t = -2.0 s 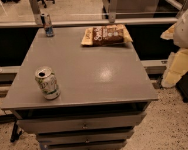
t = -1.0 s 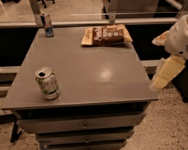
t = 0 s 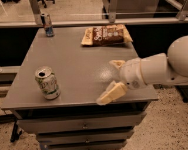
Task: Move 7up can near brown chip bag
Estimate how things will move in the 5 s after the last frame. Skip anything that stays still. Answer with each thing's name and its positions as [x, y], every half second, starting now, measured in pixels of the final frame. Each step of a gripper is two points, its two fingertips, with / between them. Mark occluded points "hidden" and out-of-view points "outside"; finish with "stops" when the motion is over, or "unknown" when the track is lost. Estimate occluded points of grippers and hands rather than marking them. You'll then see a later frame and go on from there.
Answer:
white and green 7up can: [48, 83] [48, 83] [48, 83] [48, 83] [48, 83] [48, 82] [47, 81] [59, 74] [71, 68] [73, 67] [86, 60]
white gripper with yellow fingers: [99, 102]/[110, 62] [75, 99]/[92, 60] [63, 98]/[82, 60] [56, 99]/[76, 61] [49, 101]/[70, 62] [42, 95]/[58, 66] [34, 90]/[47, 71] [48, 84]/[60, 66] [63, 78]/[73, 60] [64, 77]/[75, 59] [78, 70]/[88, 52]

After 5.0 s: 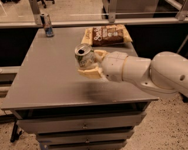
white and green 7up can: [86, 60] [108, 49] [122, 42] [121, 42] [122, 41] [122, 41] [122, 41] [123, 42] stops
white gripper with yellow fingers: [78, 70]/[88, 52] [99, 57]/[110, 42] [112, 48]/[125, 36] [112, 46]/[124, 36] [113, 45]/[125, 36] [114, 44]/[125, 36] [114, 44]/[125, 35] [110, 48]/[129, 34] [107, 52]/[133, 33] [109, 55]/[137, 34] [116, 60]/[144, 34]

